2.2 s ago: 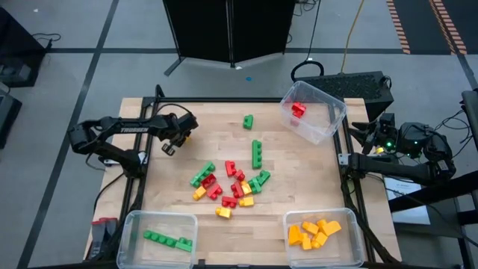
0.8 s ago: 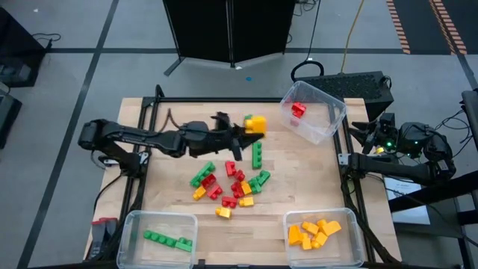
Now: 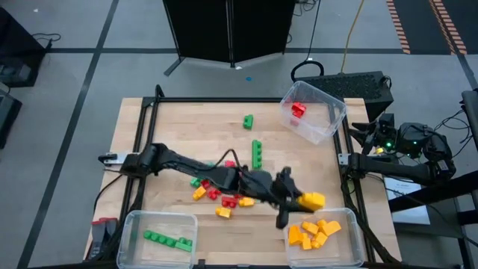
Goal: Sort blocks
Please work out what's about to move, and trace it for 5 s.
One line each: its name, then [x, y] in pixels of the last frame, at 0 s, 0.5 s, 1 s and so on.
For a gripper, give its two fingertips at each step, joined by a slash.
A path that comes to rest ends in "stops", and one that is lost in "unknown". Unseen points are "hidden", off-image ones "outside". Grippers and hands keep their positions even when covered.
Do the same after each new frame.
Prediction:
yellow block: [311, 201] [308, 219] [300, 230] [296, 233] stops
robot's left gripper: [313, 202]/[313, 207] [309, 218]/[309, 225] [308, 223]/[309, 232] [300, 204]/[302, 220] [235, 199]/[234, 213] [227, 211]/[223, 224] [227, 206]/[223, 218] [231, 206]/[228, 218] [230, 209]/[228, 221] [229, 212]/[228, 225] [229, 214]/[237, 223]

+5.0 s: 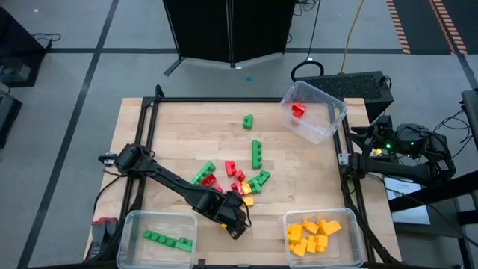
yellow block: [225, 220] [226, 223] [226, 224] [226, 223] [245, 214] [263, 205] [279, 199] [291, 199] [300, 201] [306, 210] [312, 219]
robot's left gripper: [229, 214]/[237, 223] [225, 218]/[235, 224] [222, 222]/[232, 228] [224, 222]/[230, 225] [238, 220]/[242, 222] [261, 209]/[264, 212] [278, 199]/[281, 203] [287, 198]/[290, 202] [297, 196]/[300, 201] [306, 207]/[307, 213] [311, 218]/[312, 224]

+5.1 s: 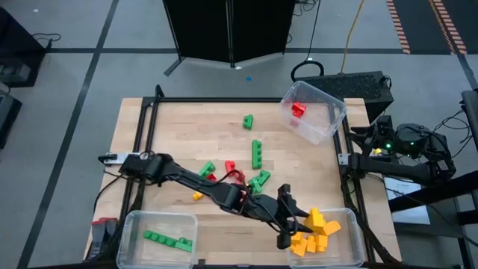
yellow block: [314, 220] [311, 223] [320, 239] stops
robot's left gripper: [311, 219]/[312, 225] [311, 218]/[311, 231] [288, 177]/[294, 190] [247, 158]/[252, 168] [247, 158]/[251, 169] [240, 154]/[244, 165] [231, 155]/[235, 166] [236, 163]/[241, 172] [238, 163]/[244, 172] [239, 169]/[245, 180] [238, 170]/[242, 177]

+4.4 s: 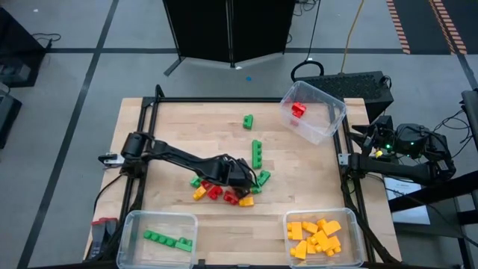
red block: hidden hidden hidden [275, 136] [290, 85] [293, 84] [295, 82] [297, 85] [297, 90] [296, 100] [295, 109]
robot's left gripper: [238, 170]/[244, 181] [239, 168]/[245, 177] [245, 170]/[248, 175] [280, 124]/[285, 129] [293, 83]/[297, 86] [310, 90]/[314, 93] [299, 77]/[304, 78] [297, 86]/[302, 88] [301, 90]/[305, 91] [301, 92]/[306, 93] [301, 89]/[309, 91]

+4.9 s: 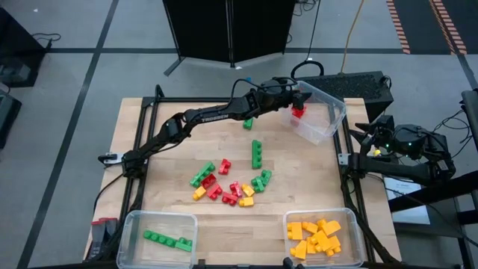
long green block: [202, 174] [202, 174] [202, 174] [202, 174] [202, 174] [202, 174] [203, 175] [208, 171] [211, 167] stops
red block: [208, 181] [208, 181] [208, 181] [208, 181] [208, 181] [208, 181] [207, 185] [213, 187] [217, 188] stops
red block: [214, 192] [214, 192] [214, 192] [214, 192] [214, 192] [214, 192] [214, 192] [220, 195] [224, 197] stops
red block: [229, 199] [229, 199] [229, 199] [229, 199] [229, 199] [229, 199] [229, 199] [235, 205] [239, 208] stops
small yellow block: [199, 193] [199, 193] [199, 193] [199, 193] [199, 193] [199, 193] [197, 196] [200, 200] stops
small yellow block: [246, 202] [246, 202] [246, 202] [246, 202] [246, 202] [246, 202] [246, 202] [261, 207] [271, 210] stops
robot's left gripper: [300, 91]/[308, 93] [304, 88]/[309, 97] [246, 128]/[251, 140] [223, 155]/[228, 168] [202, 159]/[211, 167] [205, 160]/[214, 167] [207, 167]/[213, 174] [218, 162]/[218, 162] [216, 149]/[216, 149] [219, 152]/[226, 158] [235, 135]/[242, 142]

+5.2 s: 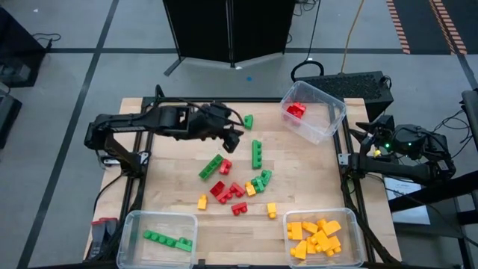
long green block: [211, 167] [211, 167] [211, 167] [211, 167] [211, 167] [211, 167] [211, 168] [211, 169] [211, 169] [196, 194] [175, 219]
robot's left gripper: [233, 122]/[240, 129] [208, 96]/[215, 101] [192, 114]/[199, 117] [204, 139]/[212, 143] [203, 157]/[210, 162] [206, 161]/[213, 167] [205, 166]/[212, 171] [208, 169]/[211, 171] [215, 164]/[217, 166] [191, 194]/[193, 198] [157, 228]/[158, 232]

